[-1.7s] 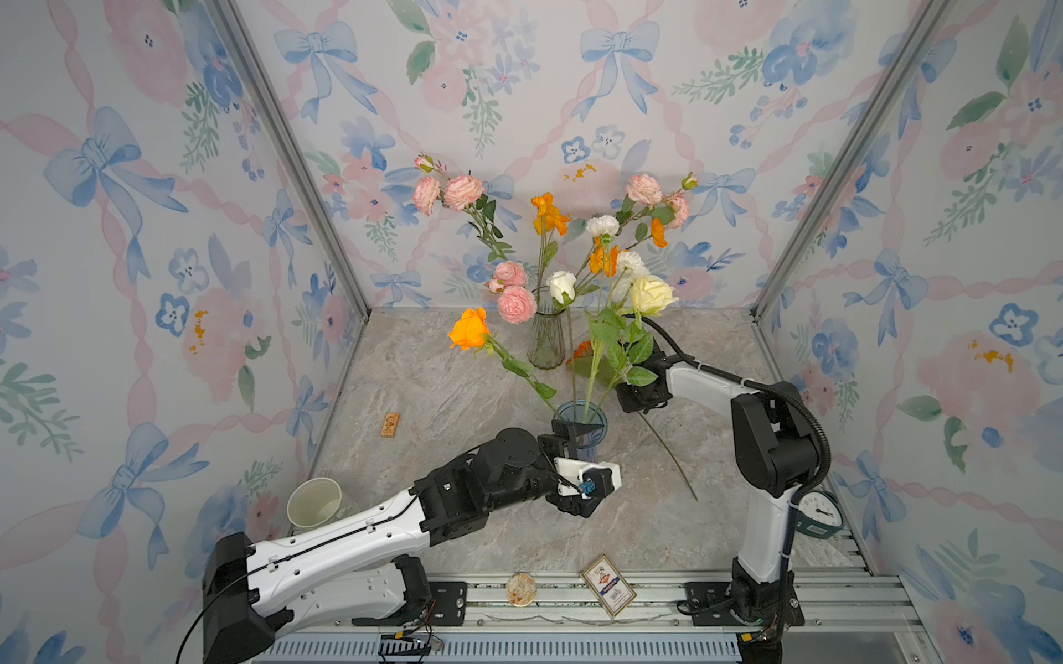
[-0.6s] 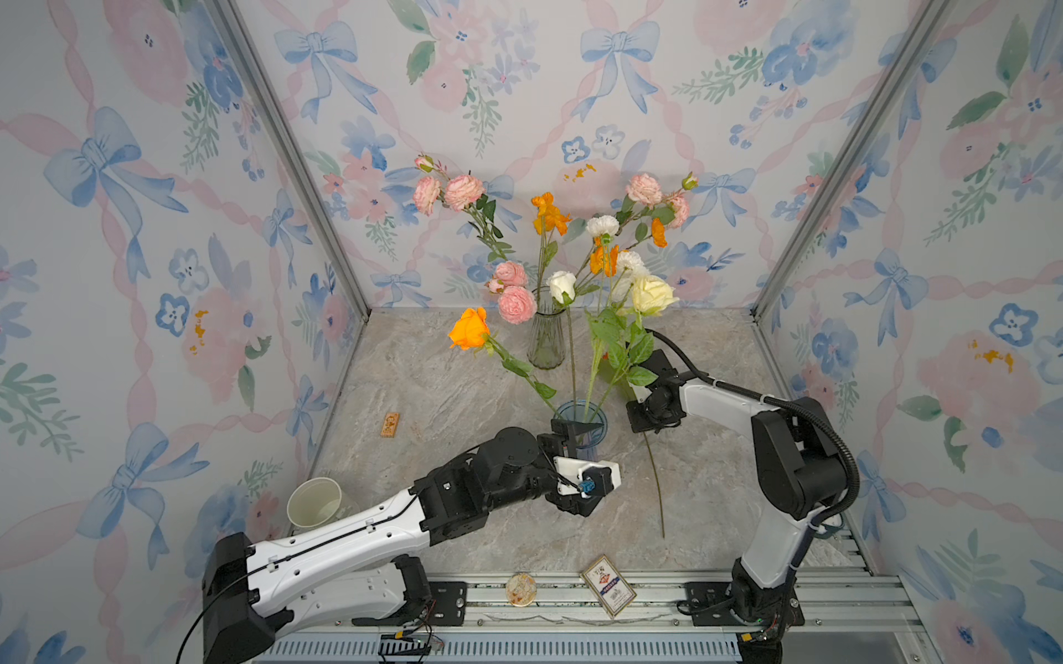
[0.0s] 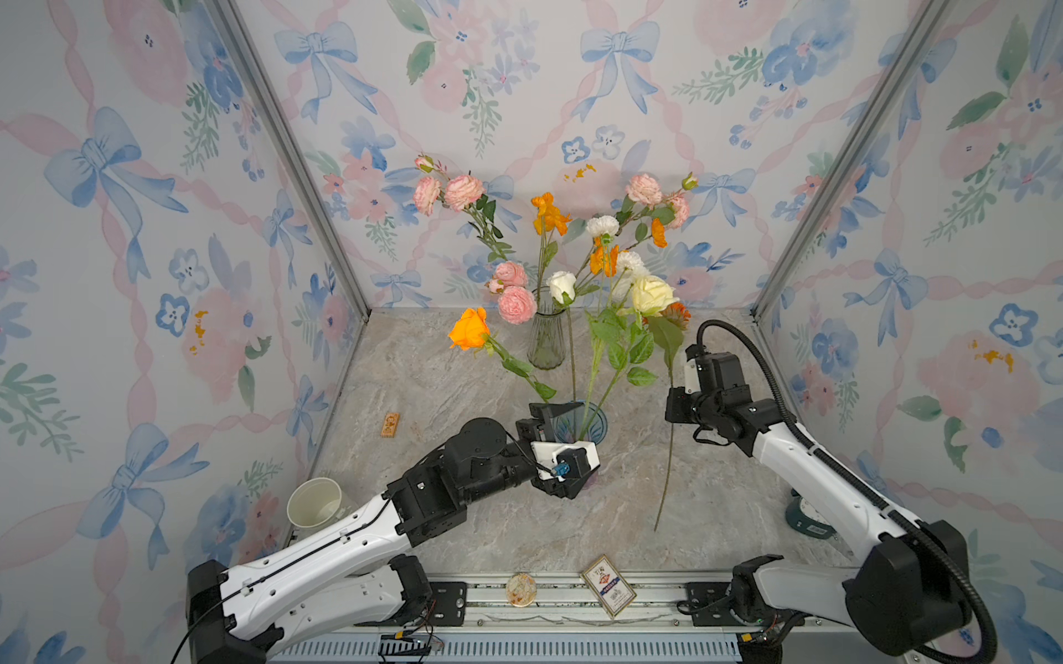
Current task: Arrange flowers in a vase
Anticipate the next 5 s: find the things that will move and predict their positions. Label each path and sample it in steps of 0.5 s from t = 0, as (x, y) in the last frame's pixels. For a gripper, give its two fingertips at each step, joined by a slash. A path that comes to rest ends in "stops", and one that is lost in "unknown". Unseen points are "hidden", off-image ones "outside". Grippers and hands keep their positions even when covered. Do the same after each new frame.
orange sunflower: (669, 387) (705, 356) (715, 307) (687, 266) (627, 283) (596, 310) (585, 341) (572, 367) (570, 384) (578, 406) (586, 433)
robot's left gripper: (581, 404)/(596, 462) (567, 393)/(586, 450) (569, 394)/(587, 452) (570, 395)/(588, 453) (572, 396)/(589, 454) (573, 397)/(590, 455) (569, 412)/(589, 474) (552, 445)/(572, 503) stops
robot's right gripper: (670, 399)/(672, 399) (702, 381)/(704, 381) (699, 358)/(701, 358) (650, 317)/(652, 315) (605, 314)/(607, 312) (588, 349)/(589, 348) (588, 377)/(590, 375) (573, 398)/(575, 396) (573, 414)/(575, 412) (575, 425)/(580, 419) (571, 439)/(584, 421)

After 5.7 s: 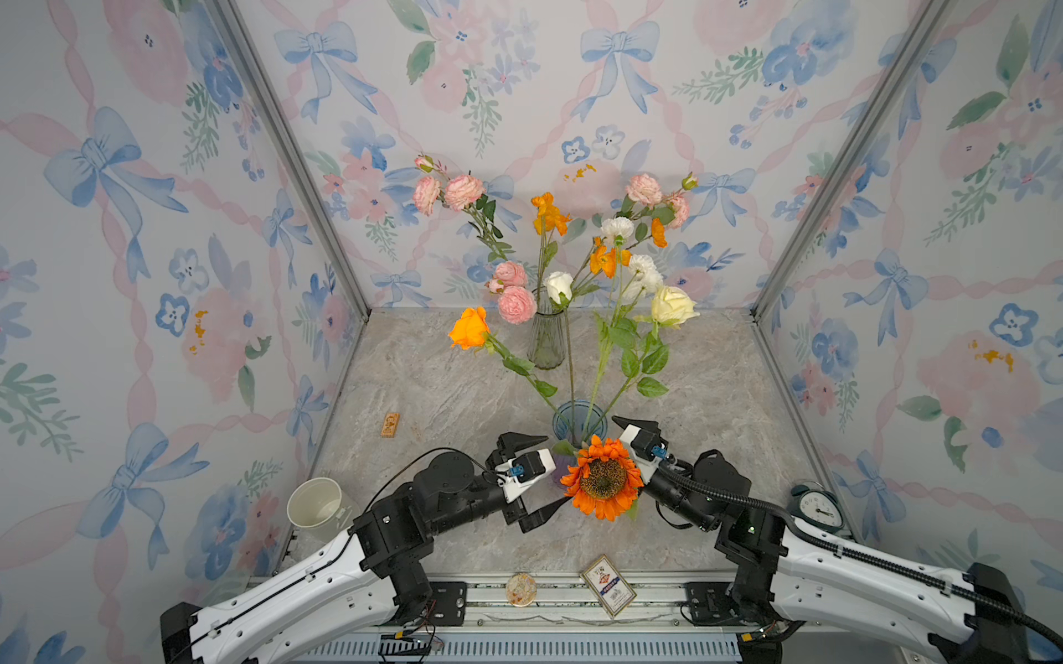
orange sunflower: (598, 471) (598, 471) (598, 471) (598, 471) (603, 467) (628, 447) (653, 426) (671, 395) (679, 348) (683, 309) (670, 303)
blue-purple glass vase: (578, 445) (578, 445) (578, 445) (578, 445) (584, 443) (614, 434) (645, 425) (667, 406) (677, 372) (685, 344) (679, 339)
yellow-orange rose: (507, 360) (507, 360) (507, 360) (507, 360) (515, 356) (559, 334) (602, 312) (642, 286) (678, 253) (703, 228) (693, 229)
cream rose: (644, 354) (644, 354) (644, 354) (644, 354) (654, 352) (705, 345) (755, 338) (790, 326) (800, 308) (804, 291) (784, 282)
white flower spray: (616, 310) (616, 310) (616, 310) (616, 310) (625, 308) (667, 296) (710, 284) (750, 271) (787, 257) (810, 244) (789, 240)
white rosebud: (566, 332) (566, 332) (566, 332) (566, 332) (576, 329) (625, 314) (673, 298) (714, 281) (743, 262) (761, 247) (740, 245)
robot's left gripper: (546, 439)/(570, 494) (546, 439)/(570, 494) (538, 431)/(565, 483) (536, 429)/(564, 479) (537, 429)/(564, 479) (538, 430)/(566, 480) (541, 432)/(568, 481) (550, 433)/(574, 484) (598, 398)/(617, 449) (589, 389)/(607, 436) (588, 391)/(606, 435)
robot's right gripper: (581, 462)/(611, 420) (609, 471)/(641, 432) (598, 473)/(630, 441) (574, 452)/(601, 420) (557, 445)/(583, 412) (564, 441)/(582, 418) (616, 420)/(639, 401) (667, 381)/(698, 374) (686, 342)/(716, 340) (679, 318)/(705, 317) (673, 316)/(699, 315)

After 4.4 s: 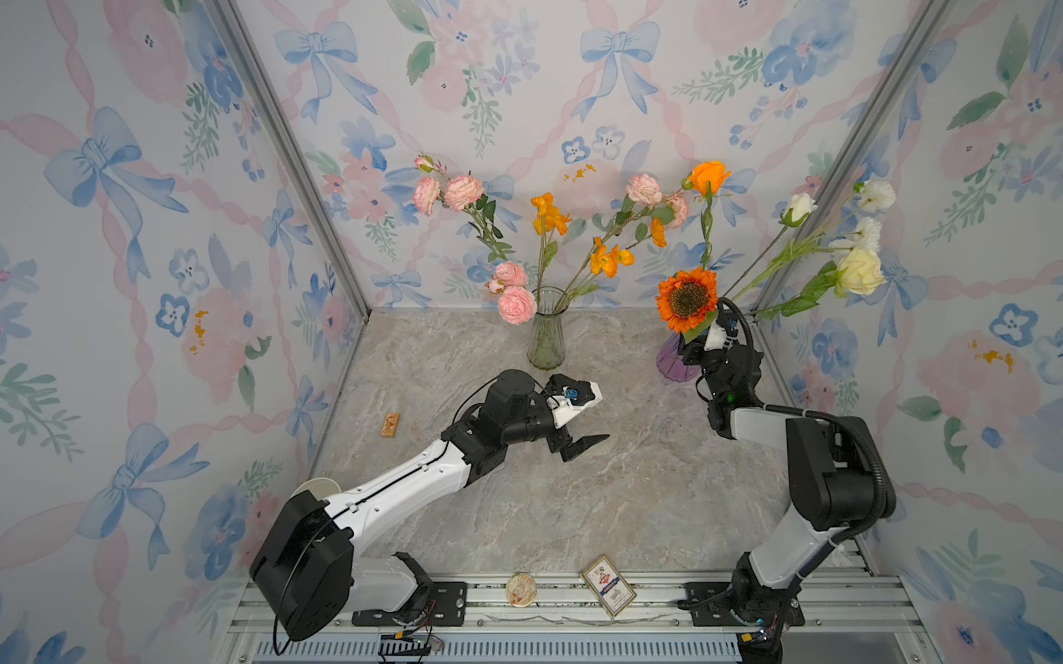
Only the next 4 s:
orange sunflower: (686, 310) (671, 304) stops
cream rose: (809, 294) (784, 282) stops
white flower spray: (816, 246) (789, 239) stops
white rosebud: (766, 247) (741, 244) stops
robot's left gripper: (588, 389)/(606, 435) (589, 390)/(607, 435) (587, 392)/(605, 436) (586, 392)/(605, 436) (584, 384)/(603, 430) (461, 399)/(505, 413) (421, 418)/(464, 418) (419, 411)/(462, 413) (407, 401)/(450, 396)
robot's right gripper: (682, 320)/(710, 319) (673, 315)/(699, 314) (672, 316)/(699, 315) (671, 312)/(708, 313) (683, 341)/(722, 344) (683, 377)/(726, 382) (694, 420)/(739, 423) (683, 415)/(724, 415) (683, 399)/(723, 399)

